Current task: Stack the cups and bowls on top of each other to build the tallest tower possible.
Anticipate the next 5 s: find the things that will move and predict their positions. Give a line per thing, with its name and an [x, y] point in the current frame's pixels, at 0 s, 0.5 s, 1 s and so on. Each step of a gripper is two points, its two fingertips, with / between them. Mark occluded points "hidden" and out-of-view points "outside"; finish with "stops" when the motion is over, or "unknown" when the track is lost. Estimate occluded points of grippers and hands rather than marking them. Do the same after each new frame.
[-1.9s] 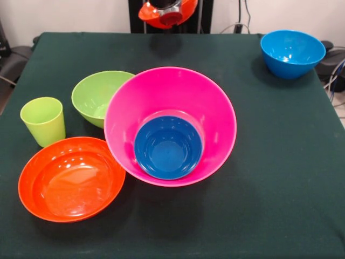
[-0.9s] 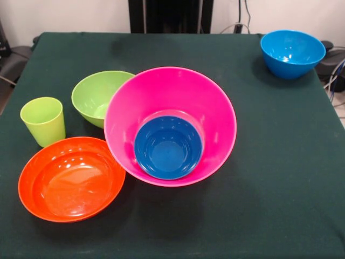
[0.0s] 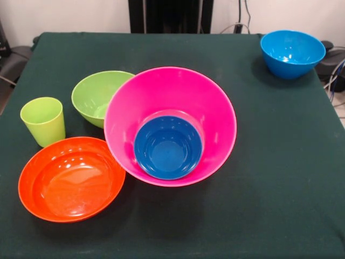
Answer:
red-orange shallow bowl: hidden hidden hidden hidden [134, 0] hidden hidden [115, 4] [128, 31] [137, 62] [135, 73]
large pink bowl: [170, 126] [170, 126] [170, 126] [170, 126] [170, 126] [170, 126] [170, 126] [170, 126] [171, 127] [180, 138] [186, 146]
dark blue bowl: [168, 147] [168, 147] [168, 147] [168, 147] [168, 147] [168, 147] [168, 147] [168, 147] [169, 148] [179, 159] [187, 167]
gripper: outside outside outside outside [153, 2]/[153, 2] outside outside outside [150, 54]/[150, 54] [162, 84]/[162, 84] [158, 98]/[158, 98]

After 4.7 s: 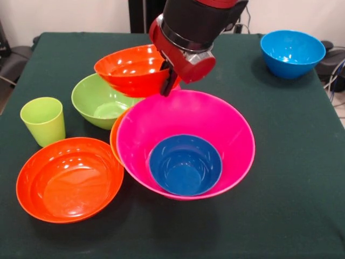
red-orange shallow bowl: [138, 71] [133, 75] [131, 76] [133, 74] [133, 64] [137, 57] [146, 53] [151, 53] [148, 53] [149, 64] [171, 79]
gripper: [162, 91]/[162, 91] [154, 99]/[154, 99] [152, 98]/[152, 98] [154, 97]/[154, 97] [153, 87]/[153, 87] [155, 72]/[155, 72] [165, 70]/[165, 70] [171, 70]/[171, 70] [166, 72]/[166, 72] [171, 87]/[171, 87] [196, 104]/[196, 104]

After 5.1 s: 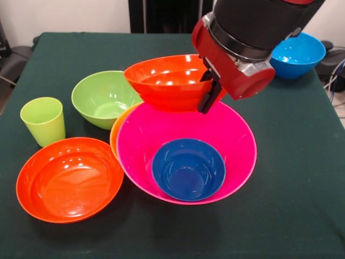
red-orange shallow bowl: [176, 83] [170, 83] [164, 84] [169, 83] [171, 81] [169, 79] [175, 77] [189, 65] [194, 63] [185, 80] [183, 86]
gripper: [198, 106]/[198, 106] [194, 110]/[194, 110] [186, 109]/[186, 109] [192, 108]/[192, 108] [193, 107]/[193, 107] [191, 104]/[191, 104] [196, 103]/[196, 103] [214, 87]/[214, 87] [218, 85]/[218, 85] [208, 105]/[208, 105] [206, 111]/[206, 111]

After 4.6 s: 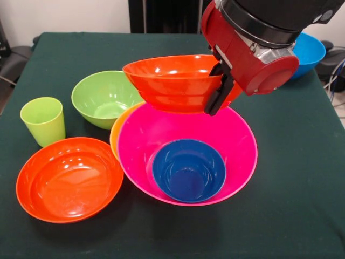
red-orange shallow bowl: [183, 84] [183, 86] [180, 86] [176, 96] [173, 107] [173, 119] [166, 126] [165, 126] [160, 125] [155, 125] [153, 125]
large pink bowl: [187, 149] [187, 149] [187, 149] [187, 149] [187, 149] [187, 149] [190, 146] [189, 146] [184, 144] [178, 141] [165, 140]
dark blue bowl: [189, 170] [189, 170] [189, 170] [189, 170] [189, 170] [189, 170] [195, 167] [194, 167] [190, 165] [184, 162] [167, 161]
gripper: [206, 108]/[206, 108] [206, 111]/[206, 111] [201, 109]/[201, 109] [196, 120]/[196, 120] [193, 132]/[193, 132] [194, 145]/[194, 145] [192, 154]/[192, 154] [188, 151]/[188, 151] [185, 149]/[185, 149] [181, 150]/[181, 150] [179, 150]/[179, 150]

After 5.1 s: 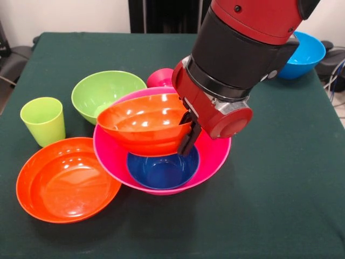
red-orange shallow bowl: [153, 125] [152, 125] [154, 124] [157, 120] [158, 114] [159, 112] [159, 112] [158, 111] [159, 114] stops
large pink bowl: [162, 140] [161, 140] [162, 140] [164, 137] [164, 131] stops
dark blue bowl: [163, 161] [163, 161] [164, 161] [166, 157] [164, 151] [163, 149] [163, 148] [165, 146] [167, 148] stops
gripper: [179, 150]/[179, 150] [179, 150]/[179, 150] [181, 150]/[181, 150] [187, 146]/[187, 146] [184, 138]/[184, 138] [184, 137]/[184, 137] [184, 136]/[184, 136] [184, 136]/[184, 136] [186, 139]/[181, 131] [190, 146]/[177, 125] [190, 146]/[177, 125]

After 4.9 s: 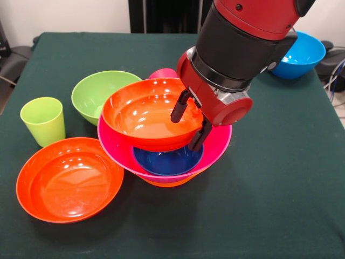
gripper: [190, 146]/[177, 125] [190, 143]/[177, 122] [190, 132]/[176, 111] [190, 119]/[176, 98] [190, 110]/[176, 89] [185, 98]/[172, 77] [144, 62]/[132, 43] [28, 15]/outside outside outside outside

